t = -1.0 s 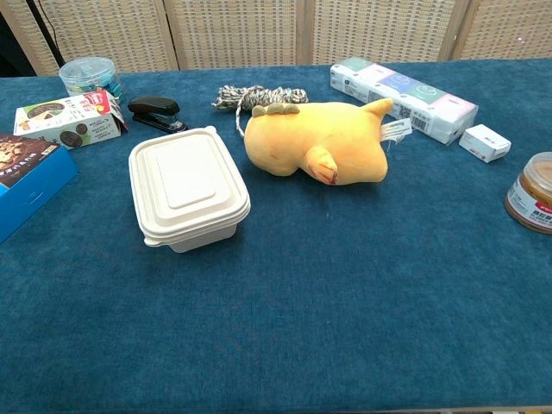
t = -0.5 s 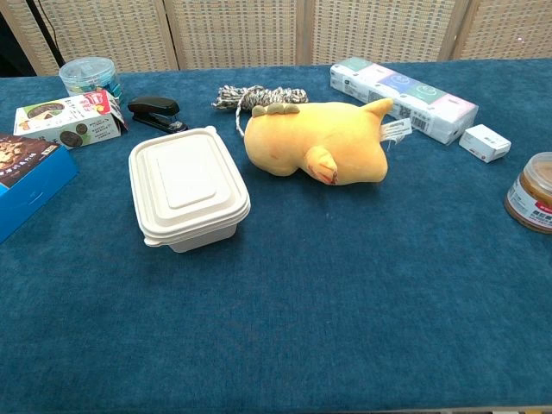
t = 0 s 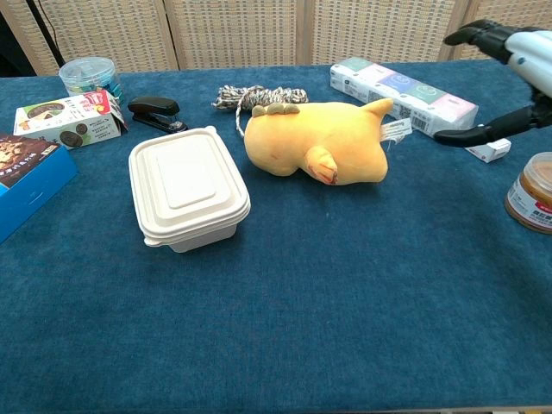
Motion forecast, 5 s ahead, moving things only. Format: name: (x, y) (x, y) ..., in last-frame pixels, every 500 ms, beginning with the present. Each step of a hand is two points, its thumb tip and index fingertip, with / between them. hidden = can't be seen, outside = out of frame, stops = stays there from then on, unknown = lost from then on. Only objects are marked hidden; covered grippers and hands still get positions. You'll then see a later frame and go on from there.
yellow plush dinosaur: (317, 141) (317, 141) (317, 141) (317, 141) (318, 141) (318, 141) (318, 140) (324, 140) (333, 136) (318, 140) (321, 140)
right robot hand: (435, 136)/(445, 41) (310, 154)/(317, 60) (238, 174)/(244, 79) (244, 174)/(254, 91) (281, 166)/(296, 89) (272, 162)/(284, 80) (259, 176)/(264, 92) (281, 182)/(285, 93) (309, 178)/(312, 86) (294, 174)/(299, 87) (285, 170)/(297, 91)

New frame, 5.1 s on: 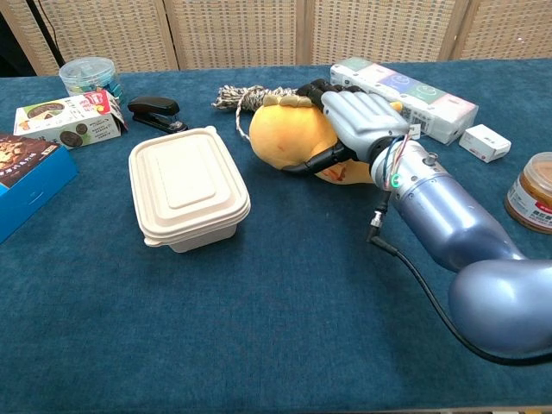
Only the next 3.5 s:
yellow plush dinosaur: (322, 141) (331, 137) (319, 141) (320, 141) (330, 137) (338, 132) (328, 137) (322, 141)
right robot hand: (283, 169)/(297, 92) (304, 171)/(324, 91) (280, 172)/(296, 89) (262, 176)/(273, 89) (291, 177)/(310, 90) (326, 174)/(350, 90) (343, 177)/(364, 96) (356, 156)/(370, 62)

